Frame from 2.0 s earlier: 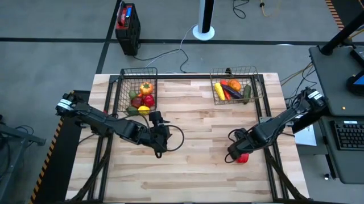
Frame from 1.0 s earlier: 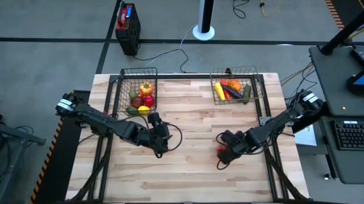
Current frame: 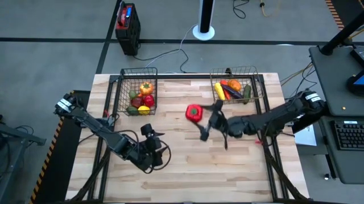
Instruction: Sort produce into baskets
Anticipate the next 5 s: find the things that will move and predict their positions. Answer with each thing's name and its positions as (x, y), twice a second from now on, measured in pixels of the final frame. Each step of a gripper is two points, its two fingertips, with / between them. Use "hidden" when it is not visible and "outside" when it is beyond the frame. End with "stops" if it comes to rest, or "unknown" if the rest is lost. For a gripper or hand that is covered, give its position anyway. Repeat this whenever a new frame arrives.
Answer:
red bell pepper: (194, 113) (212, 99) (230, 85) (244, 81) (248, 83) (248, 85) (248, 86) (245, 87) stops
robot's left gripper: (165, 134)/(168, 145) (161, 144)/(164, 155) (161, 141)/(165, 152) stops
robot's right gripper: (190, 121)/(196, 107) (206, 83)/(216, 76) (227, 77)/(238, 72) (237, 80)/(248, 75) (242, 83)/(253, 78) (241, 84)/(252, 79) (241, 86)/(253, 80) (238, 86)/(249, 81) (237, 87)/(248, 82) stops

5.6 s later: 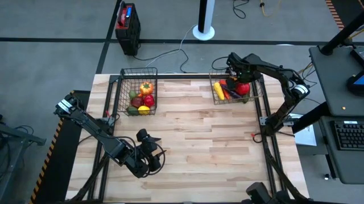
robot's left gripper: (161, 139)/(166, 150) (161, 138)/(166, 149) (166, 134)/(171, 145) (172, 121)/(173, 129) (150, 108)/(152, 114) (144, 104)/(145, 108) (136, 102)/(137, 107) (143, 109)/(144, 113) stops
robot's right gripper: (236, 86)/(247, 82) (234, 82)/(245, 77) (213, 84)/(222, 76) (204, 100)/(209, 86) (208, 103)/(212, 90) (223, 105)/(227, 93) (234, 107)/(238, 95) (230, 113)/(232, 101) stops

